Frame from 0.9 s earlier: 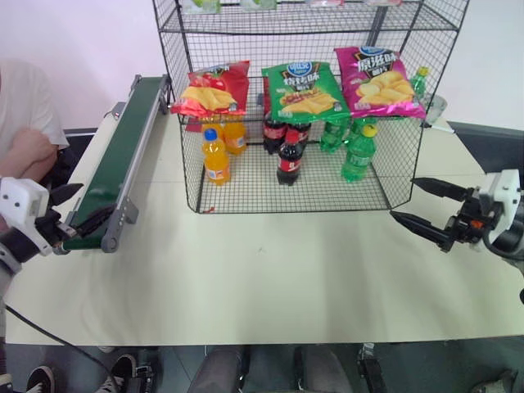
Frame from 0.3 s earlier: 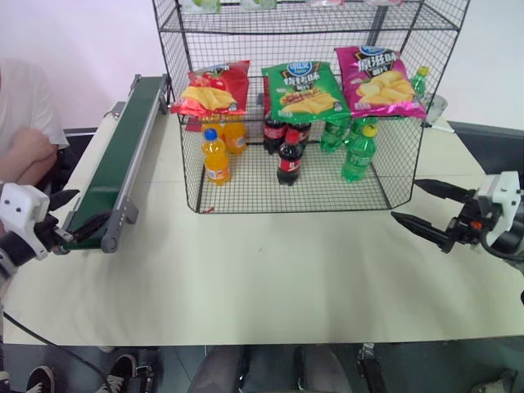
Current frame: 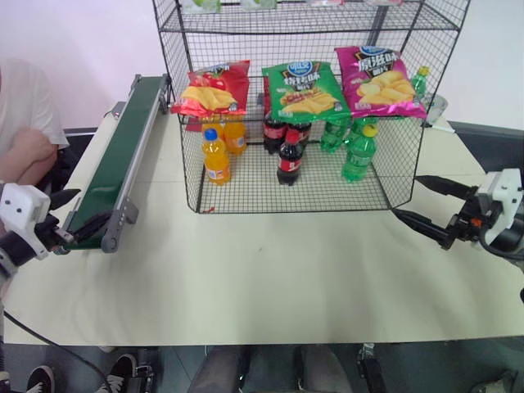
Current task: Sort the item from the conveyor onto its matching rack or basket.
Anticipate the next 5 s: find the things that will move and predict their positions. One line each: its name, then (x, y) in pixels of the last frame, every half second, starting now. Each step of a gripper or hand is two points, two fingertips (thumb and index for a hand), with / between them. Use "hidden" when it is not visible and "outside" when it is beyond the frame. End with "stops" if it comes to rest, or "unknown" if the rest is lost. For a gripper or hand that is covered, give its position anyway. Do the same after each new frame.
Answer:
red chip bag: (214, 88) (214, 88) (214, 88) (103, 33) (115, 55) (134, 84) (131, 105) (122, 126) (114, 148) (103, 178) (91, 208)
left gripper: (81, 190)/(112, 214) (85, 193)/(115, 215) (87, 192)/(117, 213) (93, 190)/(123, 212) (96, 192)/(126, 214) (94, 202)/(123, 226) (80, 205)/(112, 229) (58, 217)/(89, 241) (34, 232)/(64, 256) (44, 228)/(73, 254) (52, 224)/(81, 250)
right gripper: (413, 178)/(391, 210) (413, 178)/(391, 210) (409, 173)/(386, 206) (407, 175)/(386, 209) (405, 178)/(384, 210) (401, 179)/(381, 210) (397, 181)/(378, 212) (363, 197)/(351, 234) (321, 215)/(317, 260) (312, 212)/(308, 258) (305, 214)/(302, 260)
human hand: (45, 137)/(56, 150) (45, 119)/(53, 135) (169, 85)/(180, 123) (73, 43)/(56, 33) (101, 65)/(90, 55) (132, 90)/(124, 100) (52, 118)/(57, 133) (35, 132)/(44, 146) (39, 142)/(50, 156) (42, 141)/(53, 154) (43, 139)/(54, 153)

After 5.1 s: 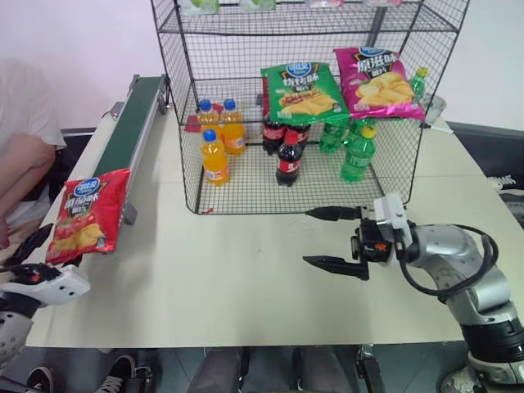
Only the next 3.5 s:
red chip bag: (88, 215) (92, 203) (112, 174) (185, 115) (207, 89) (208, 89) (211, 87) (213, 85)
left gripper: (53, 223)/(83, 250) (82, 217)/(88, 226) (100, 187)/(105, 198) (169, 129)/(174, 139) (194, 103)/(198, 114) (197, 94)/(204, 110) (199, 80)/(209, 106) (200, 65)/(215, 101)
right gripper: (305, 212)/(302, 258) (315, 207)/(310, 249) (338, 195)/(329, 233) (361, 173)/(346, 209) (375, 148)/(351, 184) (374, 139)/(347, 174) (369, 141)/(342, 175) (364, 143)/(337, 177)

